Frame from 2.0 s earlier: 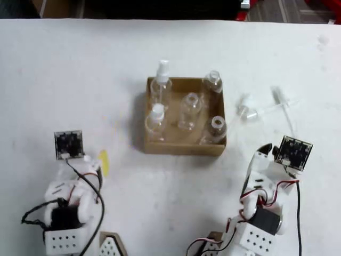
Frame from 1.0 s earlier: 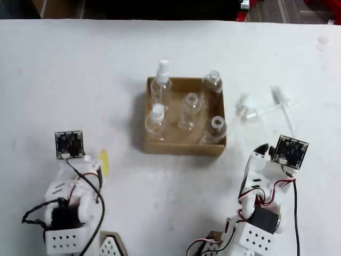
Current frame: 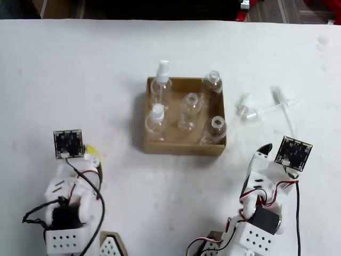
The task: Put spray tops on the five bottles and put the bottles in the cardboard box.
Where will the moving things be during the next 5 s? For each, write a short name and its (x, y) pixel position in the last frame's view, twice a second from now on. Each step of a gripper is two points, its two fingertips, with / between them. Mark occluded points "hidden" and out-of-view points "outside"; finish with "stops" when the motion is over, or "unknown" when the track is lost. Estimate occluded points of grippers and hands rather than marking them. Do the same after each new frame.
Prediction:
left gripper: (72, 145)/(86, 145) (85, 151)/(96, 154) (87, 154)/(96, 157) (90, 158)/(97, 162) stops
right gripper: (272, 143)/(283, 148) (272, 143)/(283, 148) (272, 143)/(283, 148) (275, 142)/(287, 148) (291, 135)/(303, 143) (294, 116)/(307, 119) (299, 95)/(312, 93) (292, 96)/(303, 92) (274, 97)/(285, 92) (275, 100)/(285, 94) (282, 100)/(290, 96)

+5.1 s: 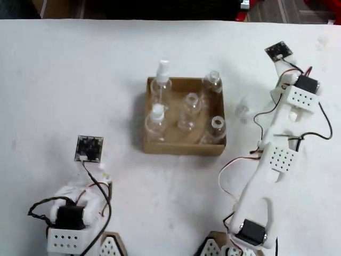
white spray top: hidden hidden hidden hidden (275, 68) (246, 63) (212, 56) (189, 51) (184, 46) (186, 47) (185, 56)
white spray top: (256, 116) (259, 121) (263, 130) (263, 130) (263, 130) hidden hidden (263, 130) stops
right gripper: (283, 100)/(291, 96) (300, 85)/(308, 81) outside outside (264, 50)/(280, 50) (233, 43)/(247, 42) (198, 35)/(211, 33) (173, 29)/(186, 25) (170, 24)/(182, 20) (173, 26)/(185, 22) (172, 36)/(183, 33)

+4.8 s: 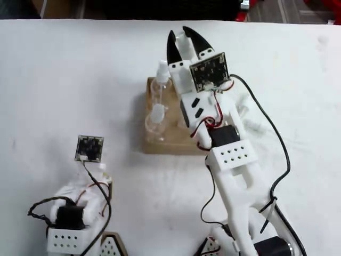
white spray top: (185, 50) (184, 64) (189, 77) (192, 89) (193, 94) (193, 96) hidden hidden hidden (190, 95) (182, 95)
clear plastic bottle: (189, 112) (189, 112) (189, 114) (190, 115) (191, 116) (191, 116) (191, 116) (191, 116) (190, 117) (190, 119) (186, 121)
right gripper: (172, 30)/(183, 26) (172, 46)/(182, 42) (178, 60)/(188, 57) (183, 68)/(194, 65) (185, 67)/(197, 63) (184, 71)/(198, 67) (181, 82)/(197, 78) (179, 89)/(197, 84) (182, 89)/(198, 85) (182, 88)/(197, 85) (173, 87)/(188, 84)

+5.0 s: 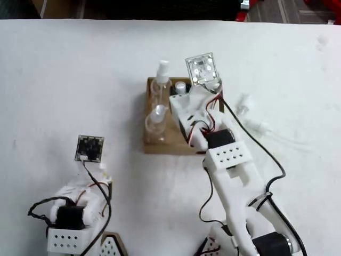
white spray top: (182, 95) (189, 103) (191, 105) hidden hidden (188, 114) stops
white spray top: (242, 108) (242, 108) (242, 108) (242, 108) (242, 108) (242, 108) (242, 108) (242, 108) (253, 92) (264, 77) (275, 61)
clear plastic bottle: (186, 121) (184, 128) stops
right gripper: (173, 87)/(188, 84) (178, 90)/(192, 90) (180, 92)/(194, 92) (176, 95)/(194, 93) (221, 77)/(240, 79) (265, 66)/(284, 71) (256, 83)/(272, 87) (250, 92)/(265, 95) (263, 73)/(277, 77) (276, 54)/(288, 59) (288, 35)/(300, 41)

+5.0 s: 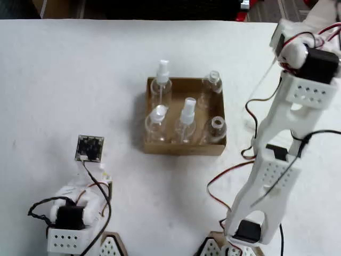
white spray top: (275, 61) (270, 75) (266, 89) (263, 93) (265, 63) (242, 29) (221, 19) (222, 28) (224, 31) (222, 44) (219, 60)
right gripper: (288, 35)/(300, 41) (281, 43)/(294, 48) (274, 51)/(289, 55) (269, 54)/(285, 57) (273, 26)/(287, 28) (240, 4)/(256, 4) (211, 1)/(228, 0) (214, 12)/(229, 10) (218, 15)/(232, 14) (218, 26)/(233, 24) (217, 39)/(232, 37)

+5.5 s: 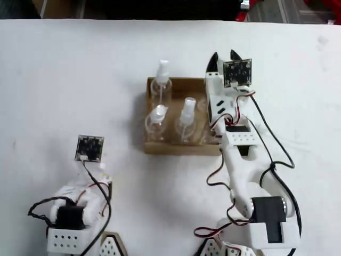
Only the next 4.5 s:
right gripper: (216, 52)/(232, 50) (219, 44)/(234, 42) (232, 41)/(252, 39) (269, 72)/(288, 73) (279, 103)/(296, 107) (281, 133)/(297, 139) (281, 145)/(296, 152) (275, 146)/(294, 149) (266, 147)/(291, 142) (267, 132)/(296, 126)

